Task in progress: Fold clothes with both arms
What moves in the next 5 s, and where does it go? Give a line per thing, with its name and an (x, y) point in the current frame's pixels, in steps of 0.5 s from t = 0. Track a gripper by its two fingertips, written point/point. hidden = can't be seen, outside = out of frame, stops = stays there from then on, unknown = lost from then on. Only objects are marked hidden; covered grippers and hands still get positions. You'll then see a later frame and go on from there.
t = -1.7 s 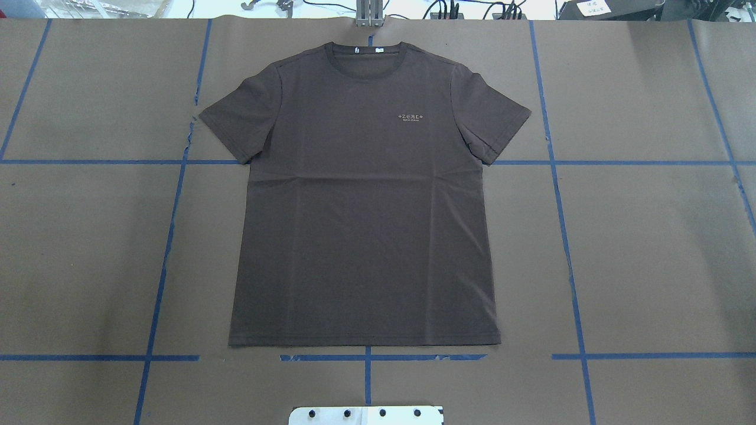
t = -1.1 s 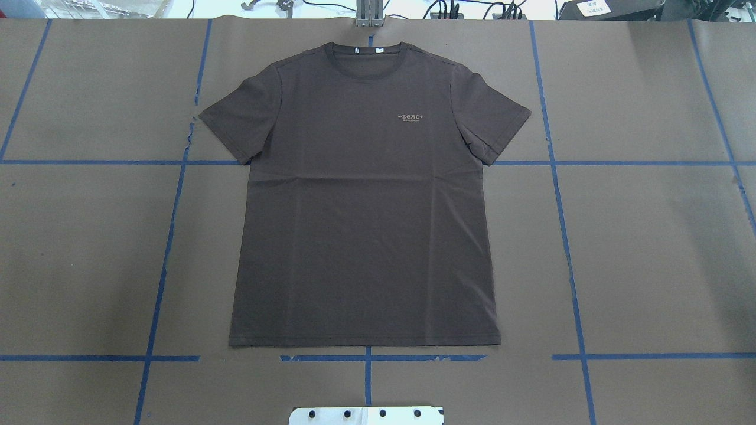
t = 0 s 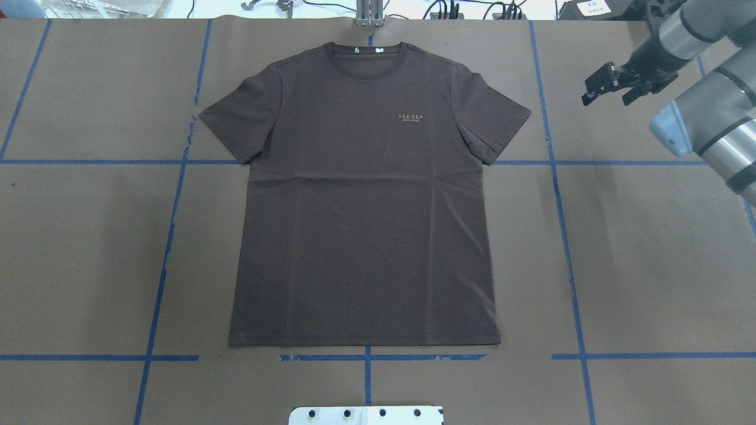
robot's left gripper: outside outside outside outside outside outside outside outside outside/(6, 68) (84, 66)/(125, 71) (170, 83)/(210, 79)
robot's right gripper: (587, 103)/(624, 102) (521, 112)/(558, 114) (509, 111)/(546, 112) (508, 113)/(542, 114) (508, 117)/(535, 117) (508, 113)/(520, 113) (492, 97)/(492, 97) (426, 88)/(427, 88) (395, 101)/(414, 98) (409, 96)/(449, 99) (466, 106)/(512, 112)

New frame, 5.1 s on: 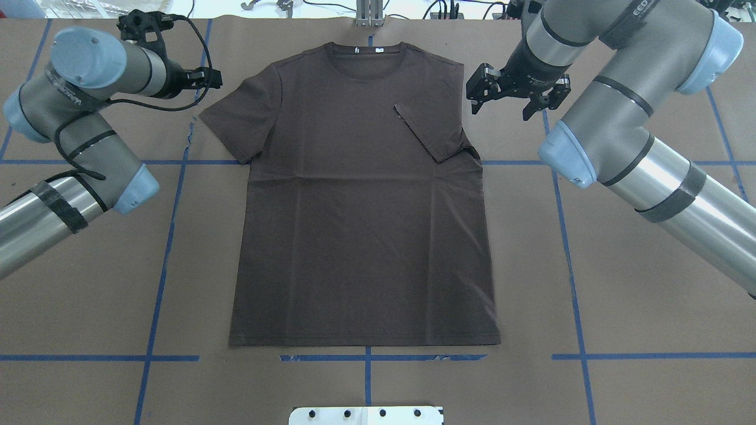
robot's left gripper: (176, 89)/(215, 84) (188, 109)/(226, 105) (193, 115)/(229, 111) (197, 115)/(228, 112) (215, 113)/(218, 113) (247, 95)/(248, 95) (316, 93)/(317, 93) (321, 104)/(347, 95) (294, 128)/(335, 118) (241, 152)/(289, 144) (235, 157)/(285, 149)
robot's right gripper: (474, 110)/(521, 116) (479, 115)/(527, 121) (478, 116)/(526, 121) (478, 116)/(526, 121) (479, 118)/(526, 123) (482, 121)/(529, 126) (484, 121)/(531, 126) (487, 123)/(534, 128) (497, 175)/(541, 182) (486, 279)/(532, 286) (480, 325)/(525, 329)

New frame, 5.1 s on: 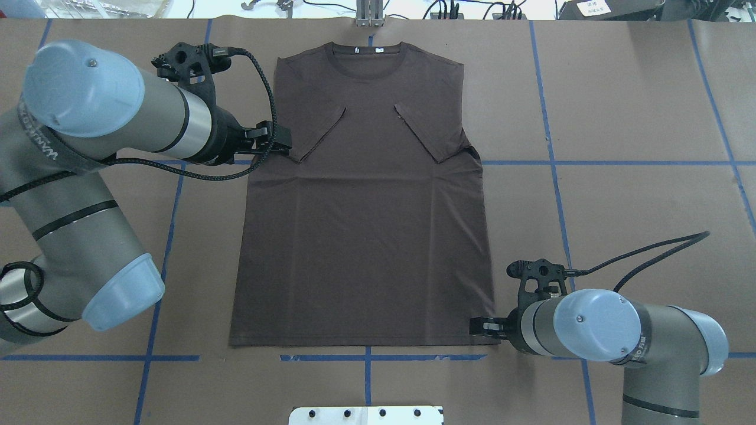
robot's left gripper: (235, 157)/(285, 149) (233, 158)/(283, 151) (232, 159)/(281, 151) (229, 164)/(279, 156) (230, 259)/(277, 245) (218, 334)/(264, 314) (210, 341)/(255, 321) (214, 350)/(256, 332) (224, 348)/(252, 335) (242, 342)/(244, 341) (246, 340)/(248, 340)
robot's right gripper: (479, 328)/(523, 333) (475, 332)/(514, 336) (485, 333)/(499, 335) (490, 332)/(491, 332) (487, 330)/(489, 330) stops

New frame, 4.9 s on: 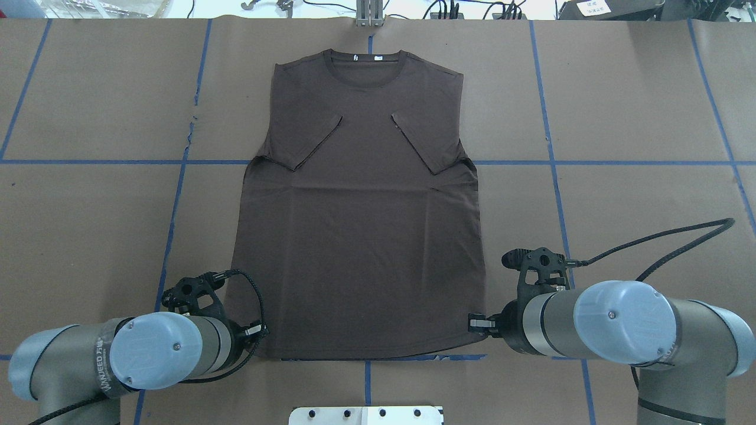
dark brown T-shirt: (361, 210) (368, 221) (370, 252) (371, 246) (372, 210) (371, 194) (368, 183) (366, 176) stops
robot's left gripper: (246, 341)/(247, 340) (239, 352)/(241, 351) (238, 414)/(240, 413) (238, 353)/(240, 352) (245, 254)/(246, 253) (250, 173)/(252, 173) (261, 129)/(262, 129) (258, 113)/(260, 112) (262, 106)/(263, 105) (267, 105)/(270, 104) (253, 106)/(289, 95)
robot's right gripper: (481, 328)/(483, 328) (505, 349)/(506, 349) (516, 400)/(518, 400) (503, 337)/(505, 337) (512, 219)/(513, 219) (494, 150)/(495, 150) (482, 112)/(483, 112) (482, 103)/(483, 104) (477, 97)/(478, 97) (467, 96)/(477, 99) (451, 105)/(486, 115)

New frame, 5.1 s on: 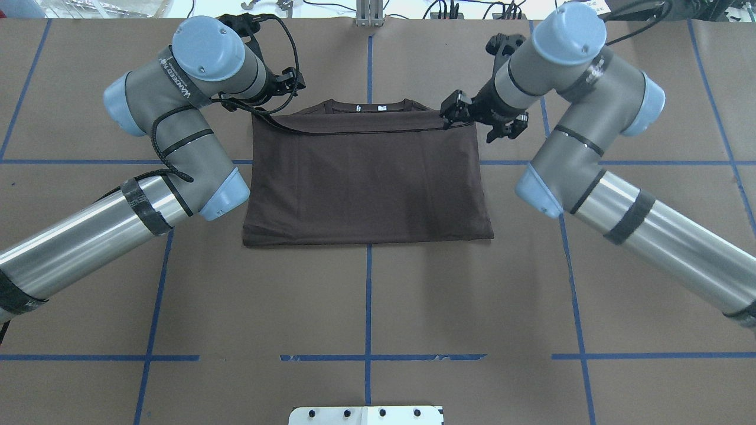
dark brown T-shirt: (366, 177) (366, 177) (366, 177) (366, 177) (366, 177) (366, 177) (366, 177) (366, 177) (366, 177) (408, 222) (442, 273)
robot's right gripper: (447, 124)/(486, 136) (456, 207)/(496, 216) (464, 230)/(498, 237) (475, 239)/(494, 243) (486, 257)/(487, 257) (480, 246)/(494, 249) (465, 215)/(503, 223) (468, 216)/(493, 221) (479, 221)/(480, 221) (507, 287)/(508, 287) (532, 396)/(533, 396)

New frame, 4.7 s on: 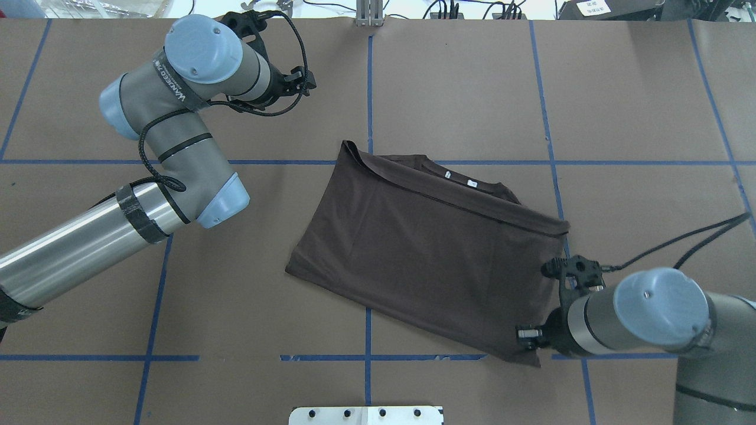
dark brown T-shirt: (432, 249) (449, 291) (451, 297) (451, 297) (451, 297) (451, 297) (452, 297) (452, 297) (452, 297) (452, 297) (440, 287)
robot's left gripper: (264, 105)/(305, 92) (264, 109)/(304, 96) (271, 165)/(311, 149) (296, 270)/(334, 244) (295, 312)/(332, 285) (292, 301)/(328, 275) (291, 296)/(325, 271) (294, 296)/(323, 275) (299, 293)/(320, 278) (305, 289)/(318, 279) (311, 279)/(311, 278)
robot's right gripper: (525, 336)/(527, 336) (525, 415)/(533, 415) (487, 349)/(526, 354) (479, 263)/(524, 276) (463, 232)/(508, 247) (463, 228)/(508, 241) (465, 226)/(510, 239) stops

